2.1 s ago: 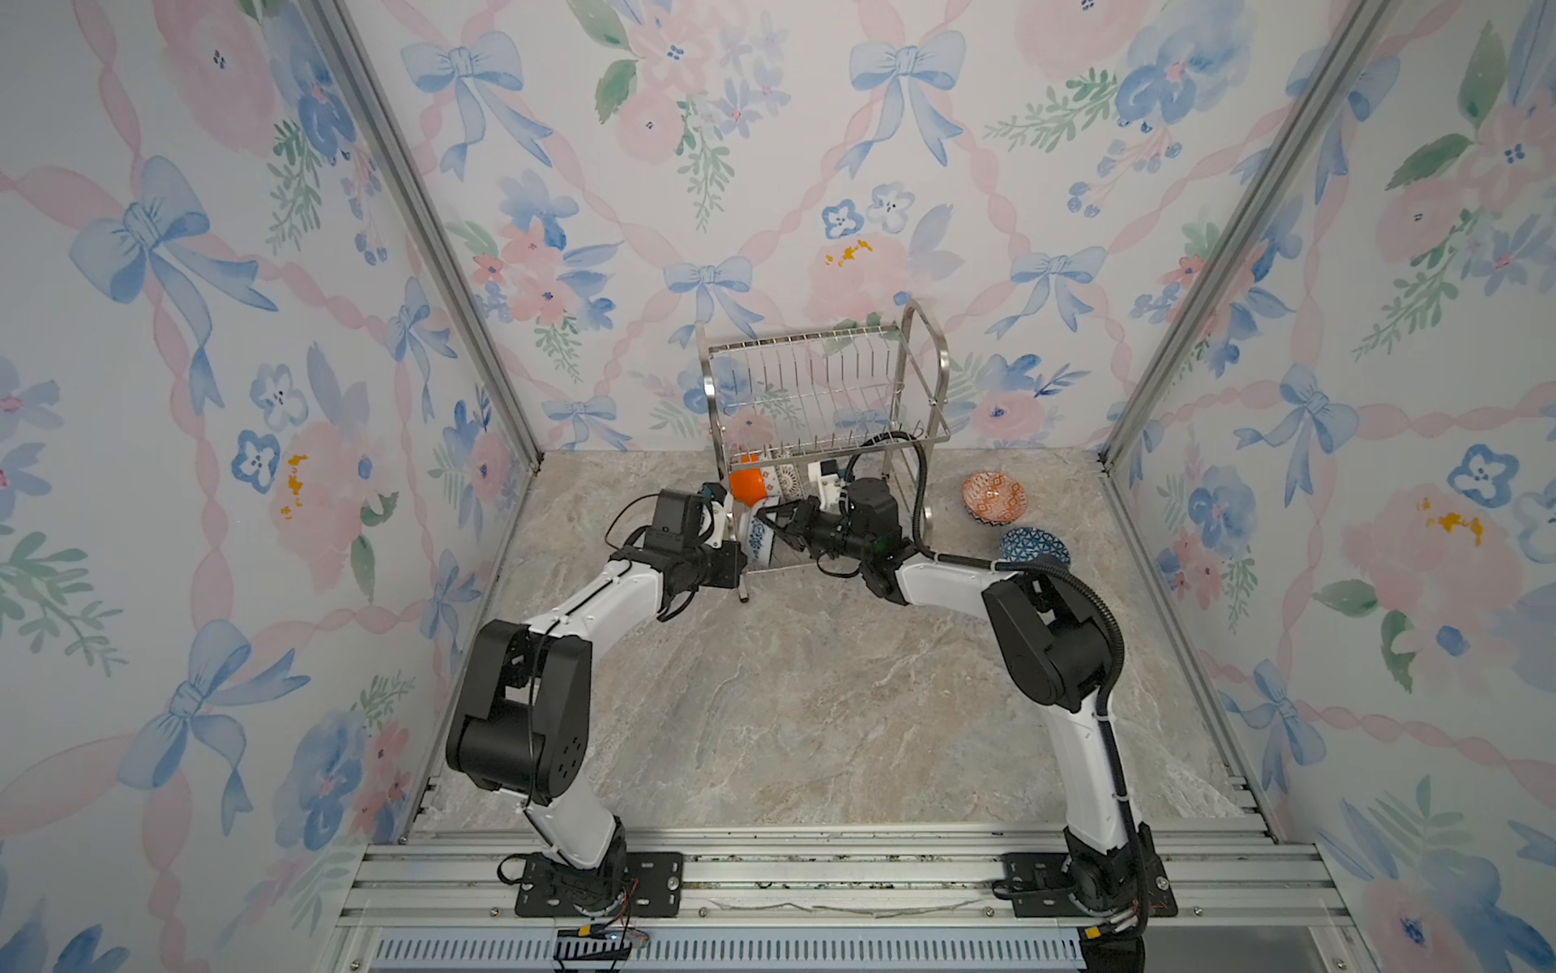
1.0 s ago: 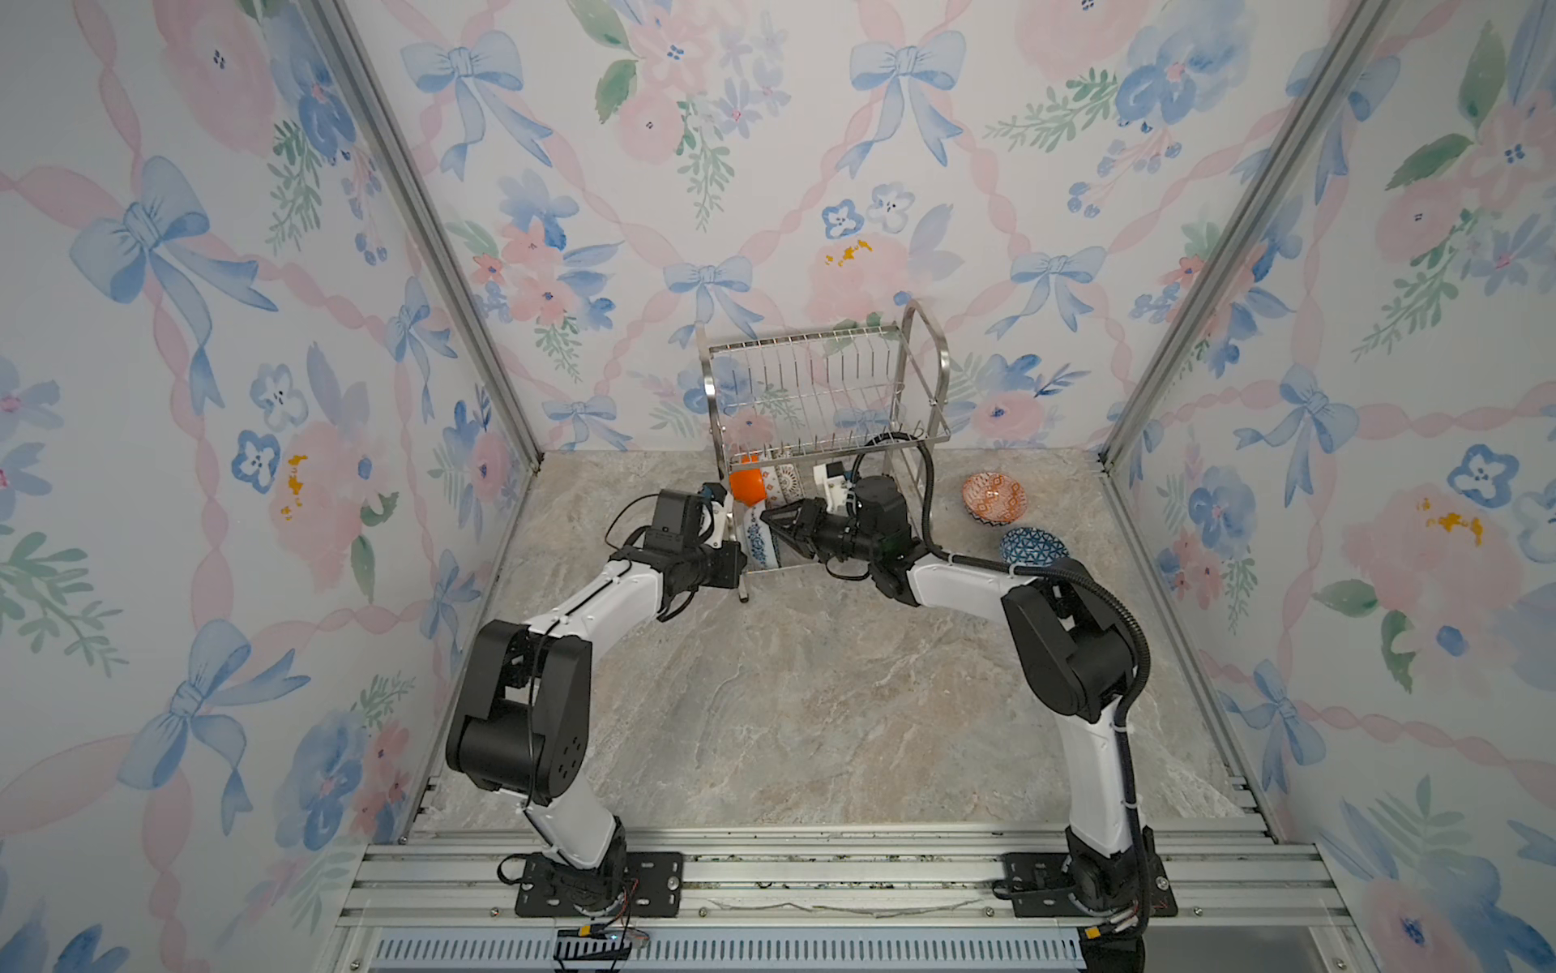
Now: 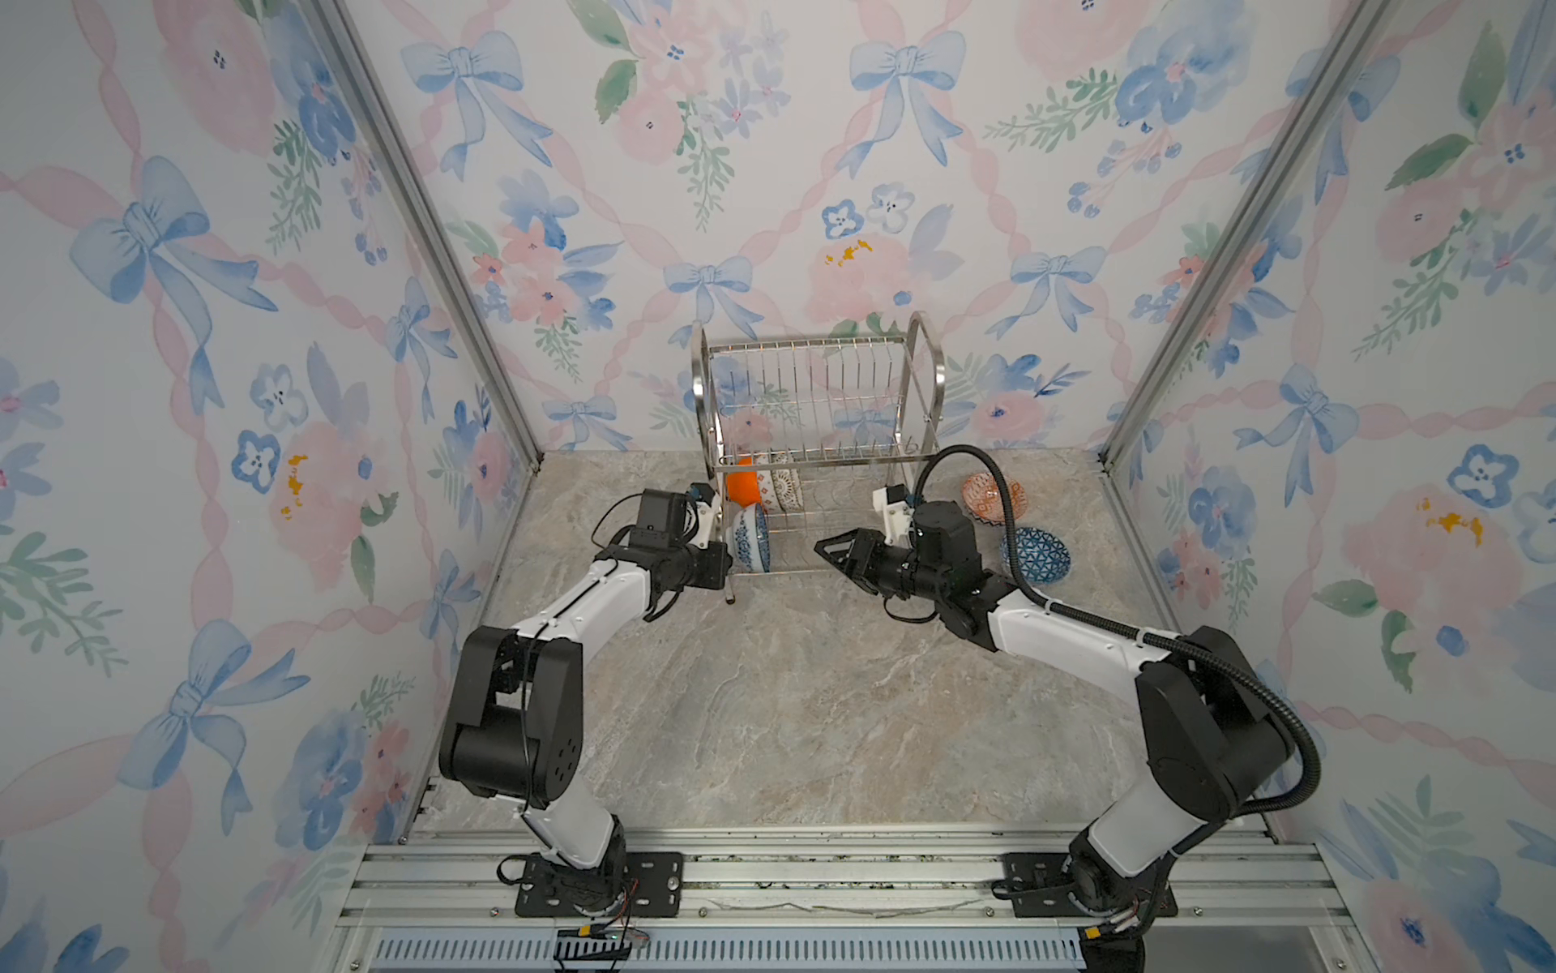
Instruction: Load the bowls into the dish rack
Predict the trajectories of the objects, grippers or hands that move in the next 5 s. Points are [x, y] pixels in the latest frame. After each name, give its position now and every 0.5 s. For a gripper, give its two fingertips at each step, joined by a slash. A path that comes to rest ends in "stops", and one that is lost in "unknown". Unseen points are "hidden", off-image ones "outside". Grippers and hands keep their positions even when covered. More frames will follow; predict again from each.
robot's left gripper: [722, 562]/[729, 562] [709, 576]/[730, 576] [685, 576]/[738, 570] [763, 612]/[820, 619] [863, 625]/[922, 642] [910, 614]/[969, 631] [926, 605]/[983, 628] [931, 609]/[986, 636] [923, 604]/[977, 630] stops
robot's right gripper: [815, 548]/[827, 557] [835, 565]/[856, 573] [876, 570]/[923, 583] [992, 589]/[1049, 617] [1049, 604]/[1105, 643] [1052, 580]/[1098, 622] [1056, 564]/[1095, 604] [1048, 569]/[1069, 592] [1049, 578]/[1057, 585] [1052, 581]/[1055, 584] [1045, 591]/[1047, 593]

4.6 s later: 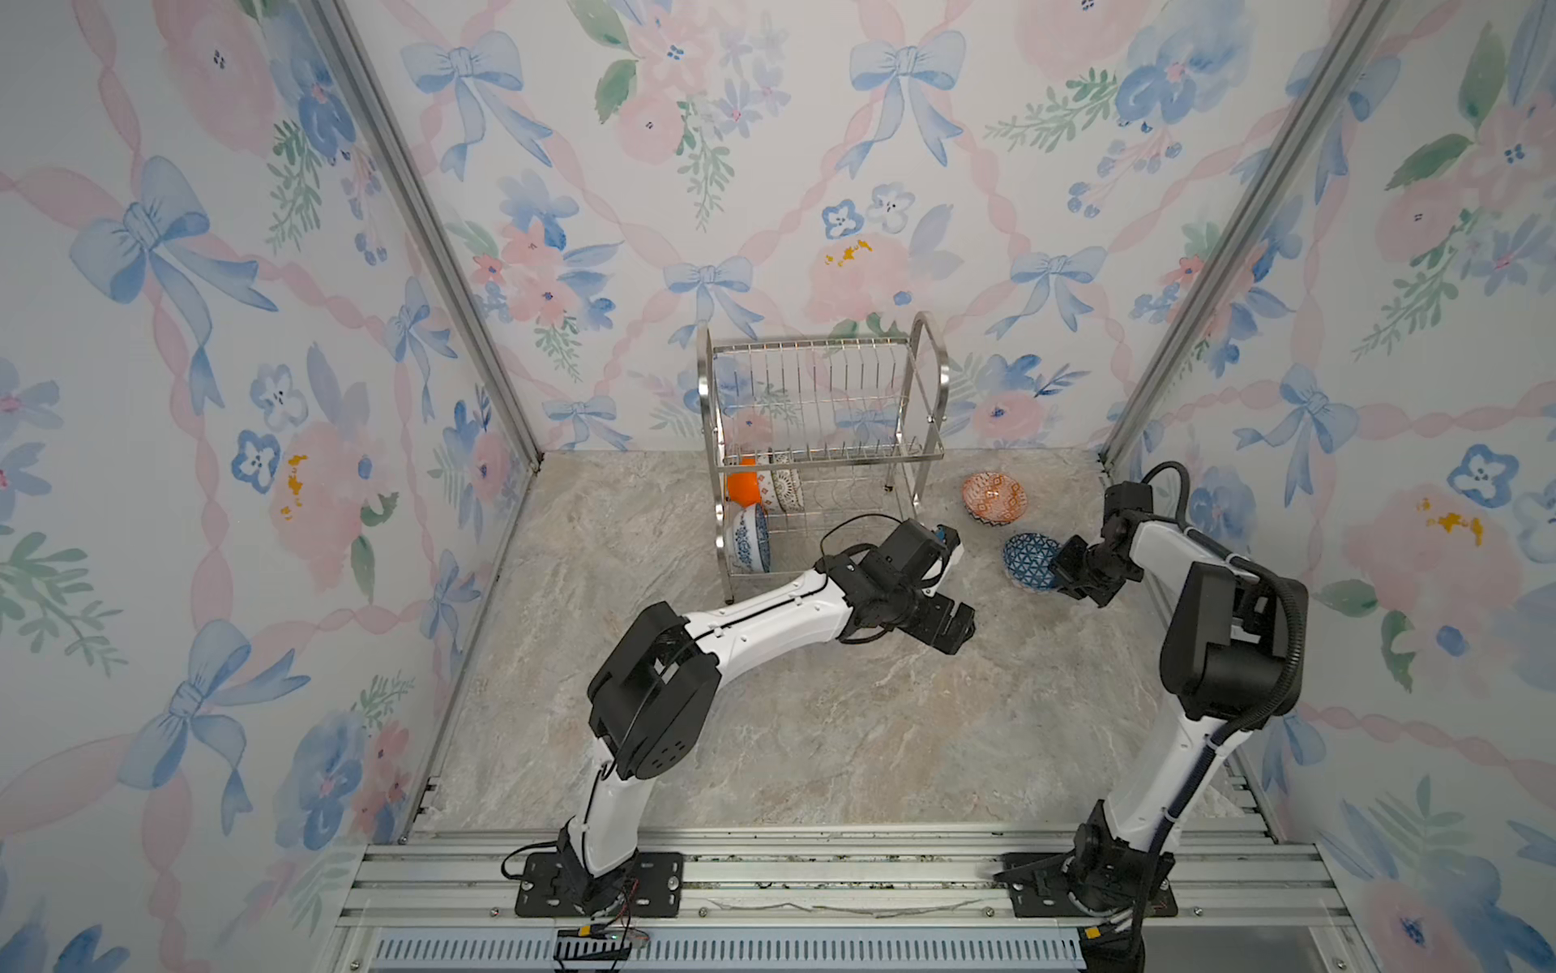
dark blue patterned bowl: [1036, 559] [1018, 572] [983, 603] [941, 630] [898, 656] [892, 664] [895, 664] [895, 663] [897, 659] [864, 626] [830, 592]
robot's left gripper: [919, 605]/[973, 632] [911, 596]/[966, 623] [876, 604]/[935, 626] [815, 639]/[877, 652] [791, 640]/[854, 646] [771, 620]/[833, 620] [755, 628]/[816, 627] [743, 622]/[803, 618] [721, 611]/[779, 600] [700, 586]/[756, 569] [702, 578]/[755, 561]
robot's right gripper: [1052, 584]/[1055, 587] [1043, 591]/[1046, 594] [1000, 628]/[1003, 630] [933, 677]/[936, 678] [905, 664]/[926, 667] [877, 643]/[920, 638] [847, 681]/[873, 671] [857, 682]/[864, 679] [860, 671]/[862, 670] [840, 617]/[841, 617] [811, 570]/[812, 570]

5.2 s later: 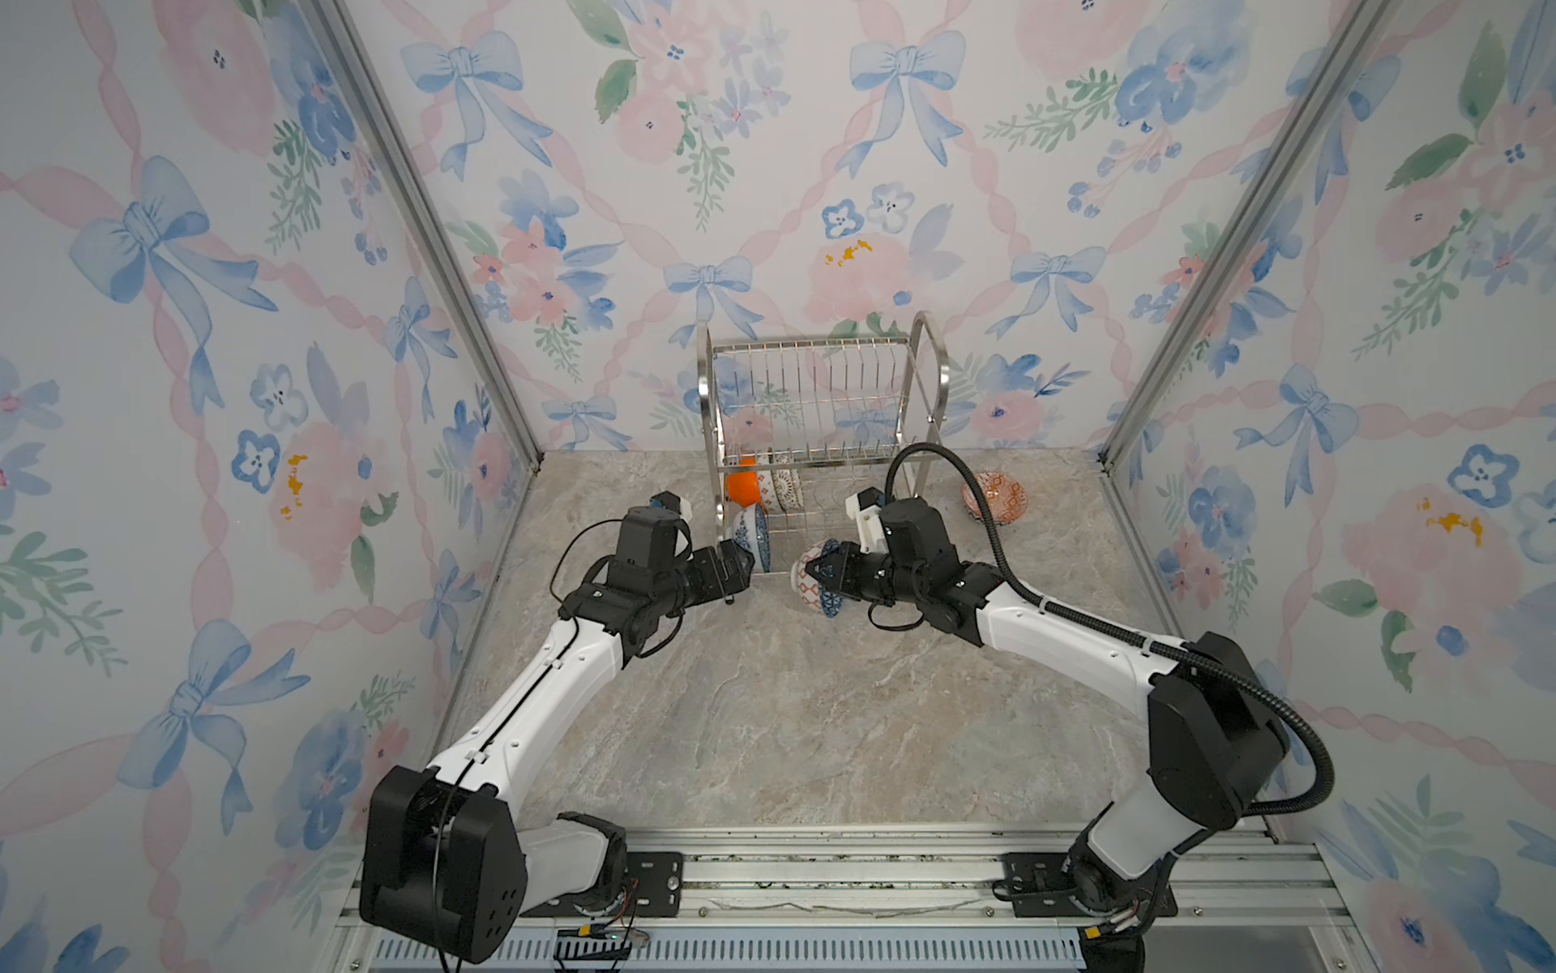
dark blue patterned bowl: [817, 579] [799, 552] [787, 541] [780, 536] stops
robot's left gripper: [700, 577]/[753, 559] [702, 575]/[754, 558] [701, 571]/[753, 554] [704, 571]/[756, 555] [715, 570]/[765, 556] [719, 573]/[769, 560] [720, 574]/[769, 561] [720, 574]/[769, 561] [719, 576]/[769, 563] [718, 579]/[767, 566] [736, 585]/[786, 577]
robot's right gripper: [806, 568]/[807, 569] [796, 541]/[797, 542] [787, 528]/[788, 528] [782, 520]/[782, 521] [777, 518]/[777, 519] [771, 518]/[771, 519] [771, 519]/[772, 520] [772, 518]/[776, 523] [776, 510]/[782, 517] [794, 521]/[801, 529] [836, 532]/[851, 540]

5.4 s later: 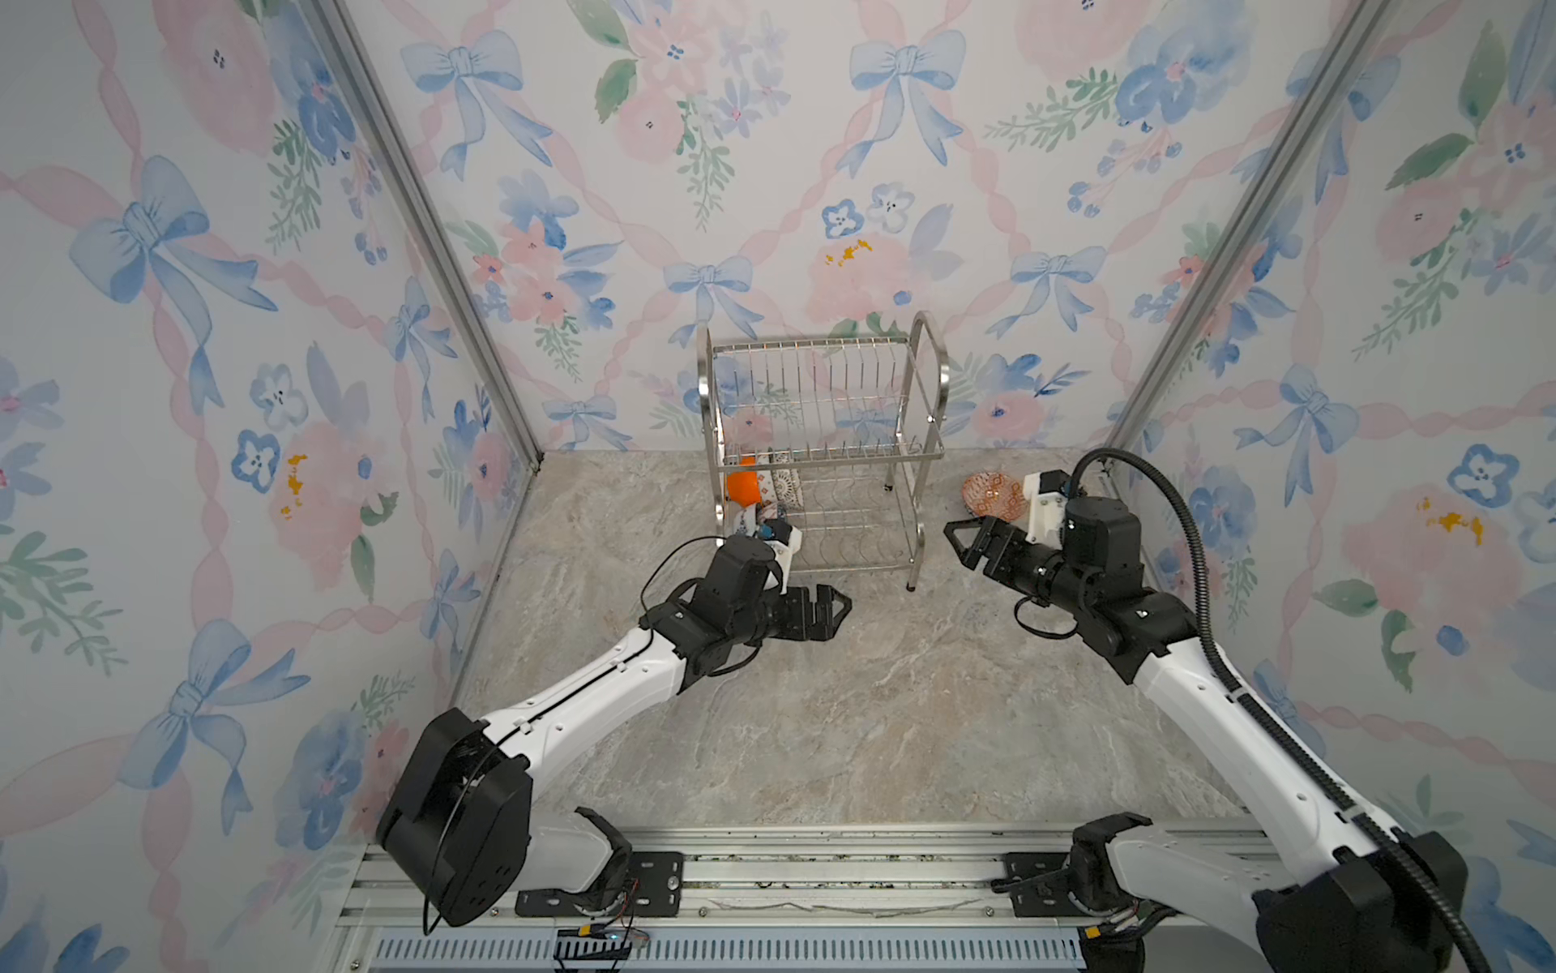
red-orange patterned bowl: [992, 496] [992, 496] [992, 496] [992, 496] [994, 496] [992, 502] [992, 526] [975, 553] [934, 606] [914, 621] [893, 636]
robot's left gripper: [797, 601]/[850, 604] [877, 580]/[930, 594] [891, 564]/[945, 577] [887, 568]/[941, 578] [884, 568]/[938, 576] [881, 568]/[935, 575] [870, 581]/[924, 589] [860, 590]/[915, 600] [841, 607]/[896, 616] [832, 610]/[887, 619] [819, 604]/[874, 611]
robot's right gripper: [947, 529]/[983, 546] [1028, 522]/[1073, 558] [1017, 494]/[1054, 531] [1008, 496]/[1033, 524] [1003, 510]/[1018, 526] [1007, 522]/[1008, 523] [1011, 546]/[1012, 547] [1000, 570]/[1002, 571] [949, 634]/[951, 634] [917, 665]/[919, 665] [904, 644]/[917, 647]

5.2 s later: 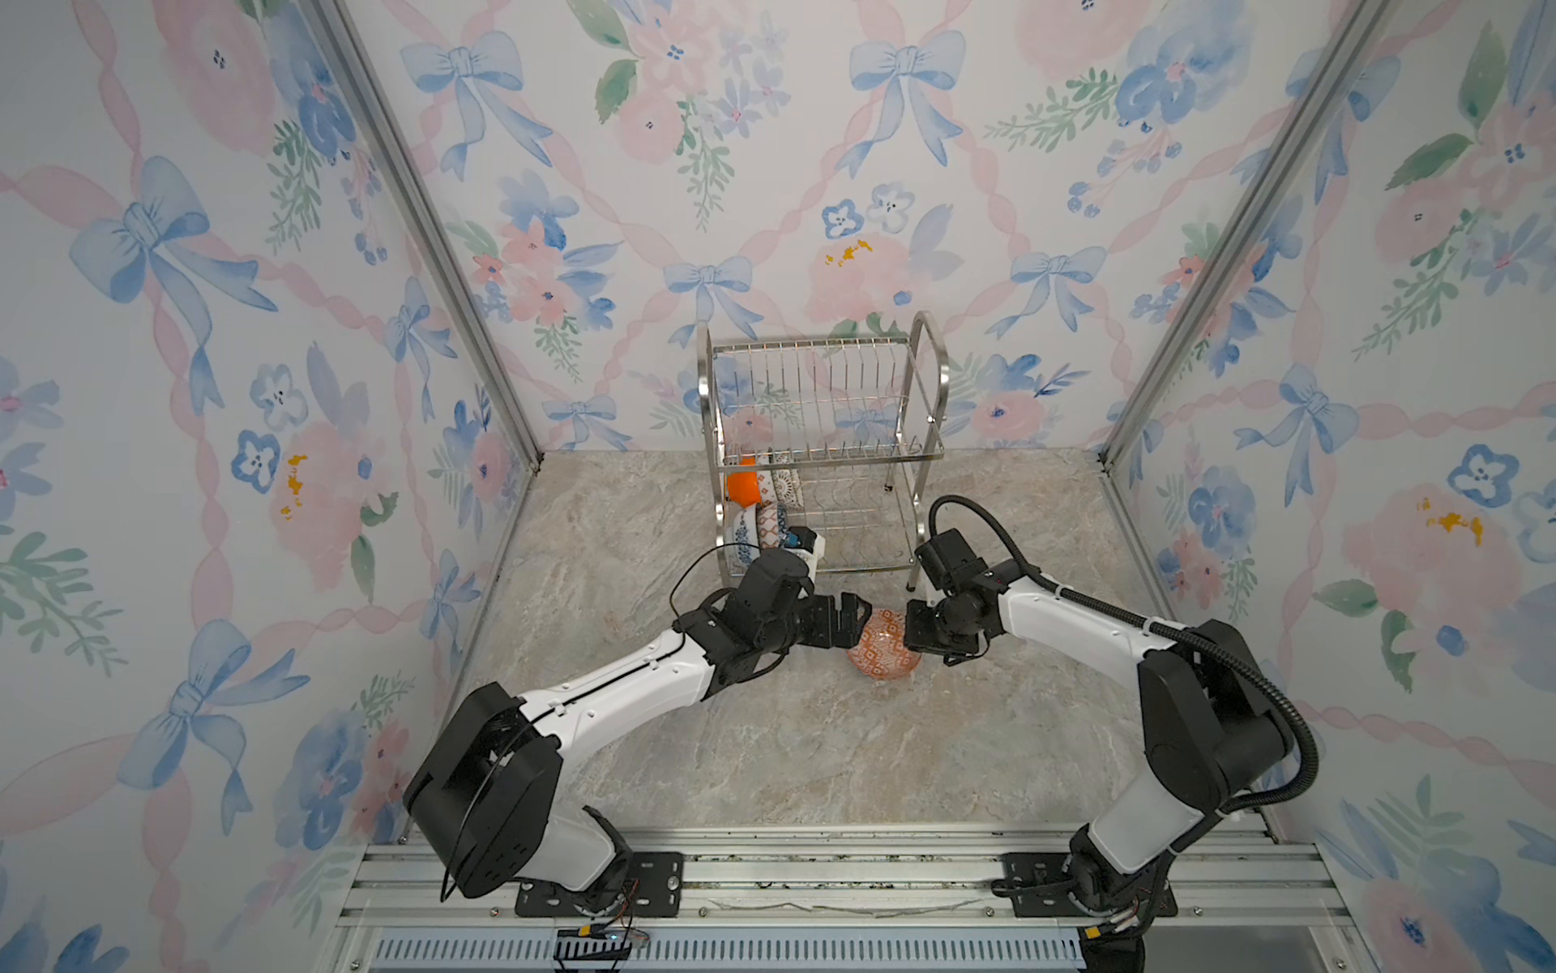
red-orange patterned bowl: [885, 642] [885, 645] [885, 647] [885, 647] [886, 644] [878, 639] [861, 613] [827, 565] [815, 545] [820, 546] [831, 552]
robot's left gripper: [815, 603]/[870, 609] [782, 598]/[835, 598] [741, 612]/[793, 603] [738, 615]/[789, 606] [741, 612]/[792, 601] [741, 613]/[792, 602] [745, 606]/[796, 595] [726, 559]/[776, 545] [715, 551]/[764, 533] [719, 548]/[747, 537] [723, 546]/[743, 538]
robot's right gripper: [904, 644]/[925, 647] [867, 629]/[905, 626] [831, 656]/[863, 649] [839, 658]/[850, 654] [850, 650]/[852, 649] [843, 639]/[845, 638] [832, 605]/[834, 605] [809, 543]/[811, 544] [805, 521]/[806, 521] [807, 520]/[808, 521] [824, 528]/[825, 529]

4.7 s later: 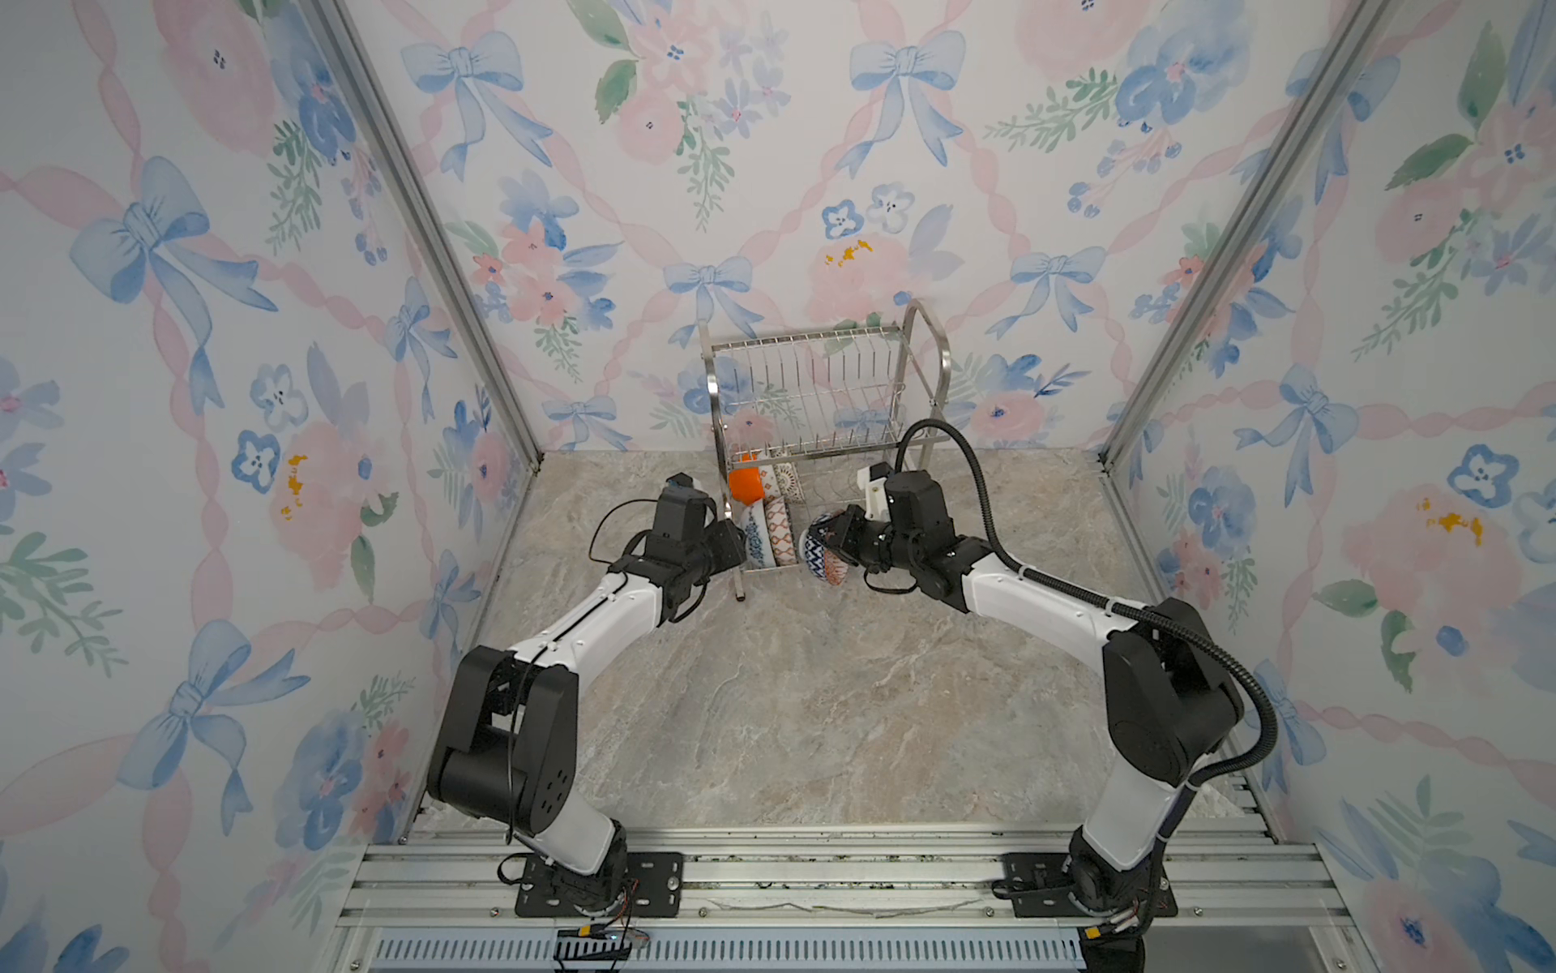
red-orange patterned bowl: [824, 550] [836, 553] [841, 553] [844, 562] [848, 560] [853, 564] [857, 563] [864, 567] [866, 569] [847, 571] [819, 557]
robot's left gripper: [721, 544]/[744, 535] [725, 547]/[741, 540] [729, 551]/[735, 550] [724, 564]/[729, 563] [716, 544]/[738, 537] [724, 543]/[741, 536] [731, 541]/[740, 538] [734, 547]/[740, 545] [735, 551]/[741, 549] [727, 572]/[733, 571] [726, 573]/[732, 573]
robot's right gripper: [813, 529]/[814, 530] [829, 534]/[830, 535] [836, 527]/[837, 528] [839, 536]/[840, 537] [844, 535]/[845, 536] [846, 540]/[847, 541] [855, 532]/[856, 534] [859, 539]/[860, 540] [861, 540]/[862, 541] [840, 542]/[841, 543] [810, 532]/[811, 533]

